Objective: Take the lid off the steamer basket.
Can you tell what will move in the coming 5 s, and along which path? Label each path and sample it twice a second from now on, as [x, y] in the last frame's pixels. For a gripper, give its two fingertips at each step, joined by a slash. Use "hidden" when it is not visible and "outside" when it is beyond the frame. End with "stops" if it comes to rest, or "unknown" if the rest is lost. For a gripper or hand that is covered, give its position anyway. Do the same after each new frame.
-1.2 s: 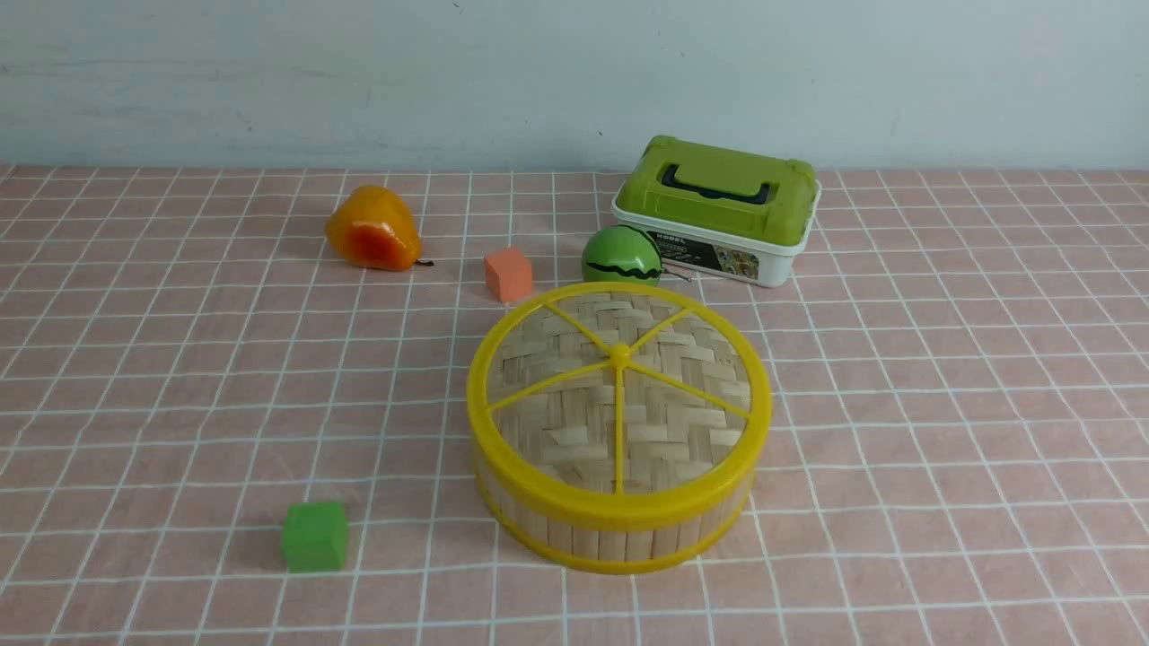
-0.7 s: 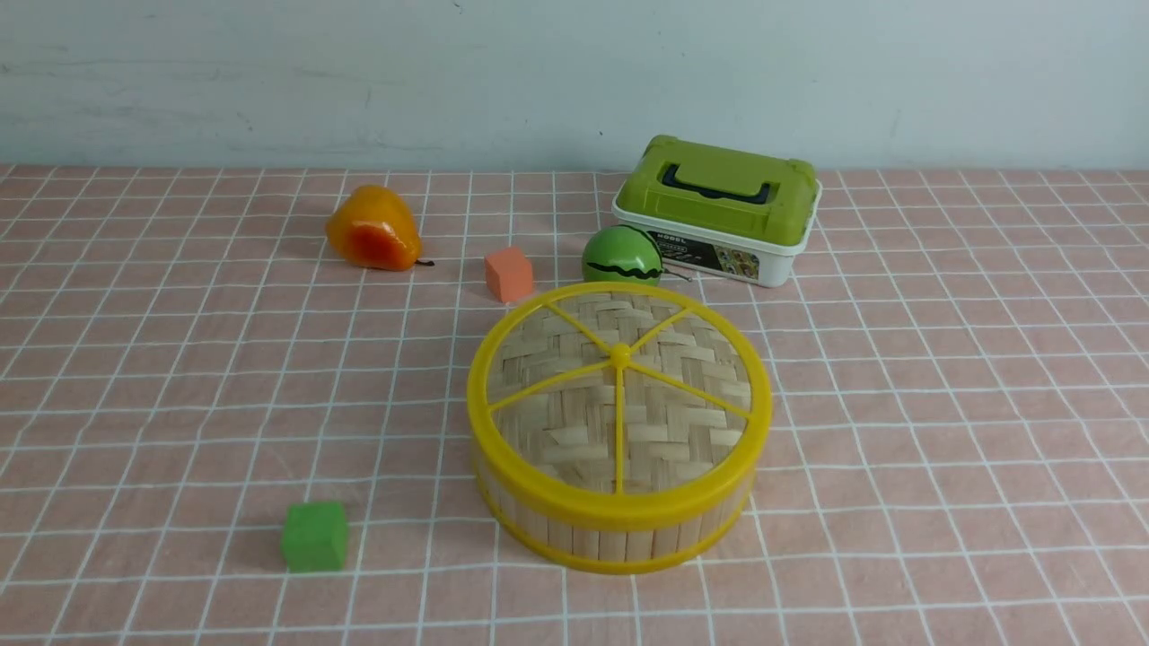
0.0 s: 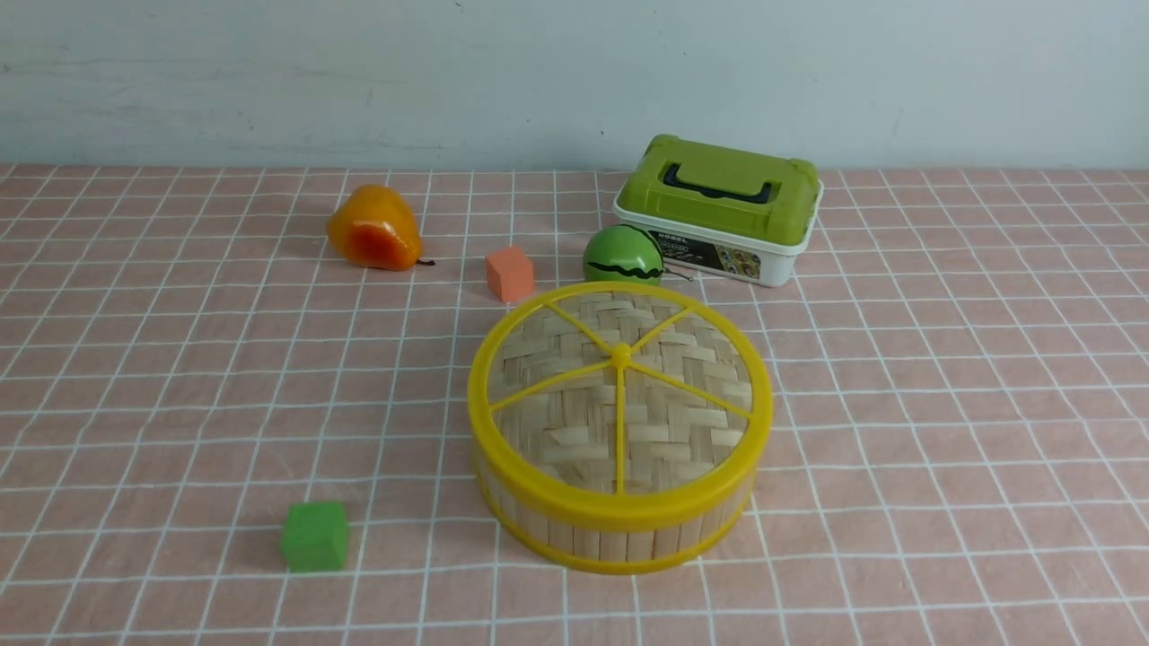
woven bamboo steamer lid with yellow rim: [619, 397] [619, 397] [619, 397] [619, 397] [619, 397] [619, 397] [685, 393] [849, 385] [1012, 377] [954, 421] [921, 447]
robot's right gripper: outside outside outside [1123, 317]/[1127, 315] [789, 303]/[798, 298] [604, 327]/[653, 303] [614, 360]/[635, 349] [753, 147]/[767, 139] [1011, 331]/[1026, 326] [925, 406]/[938, 402] [937, 314]/[1006, 301]

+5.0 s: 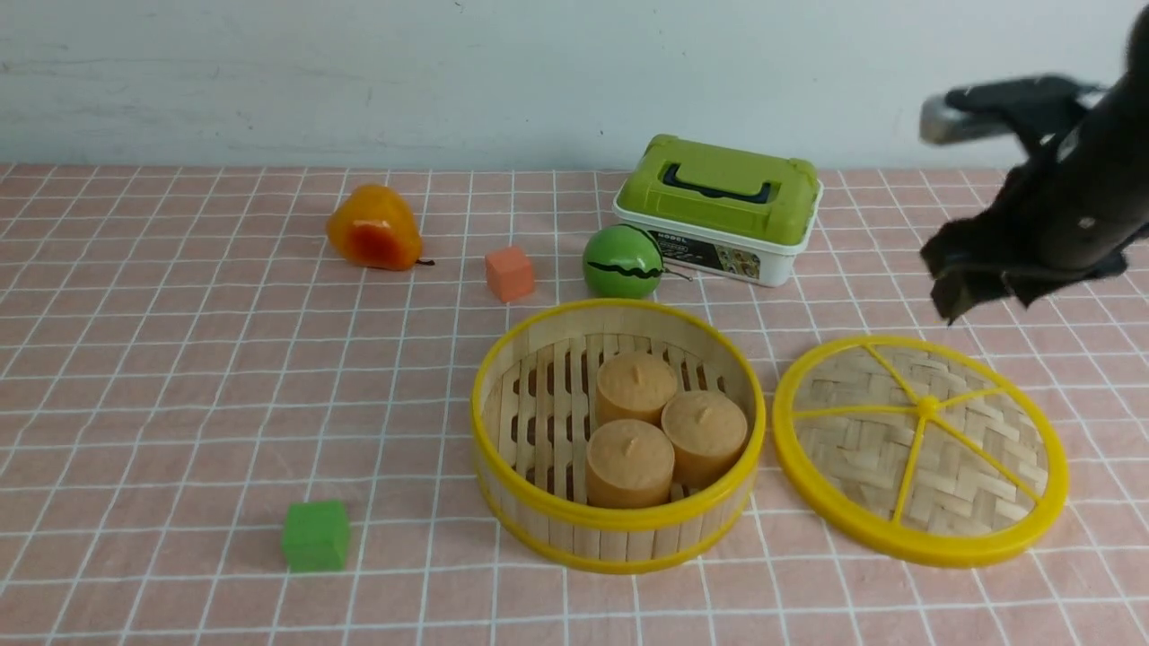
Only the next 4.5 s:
robot's right gripper: [937, 314]/[1006, 301] [1131, 377]/[1136, 375] outside outside outside outside stops

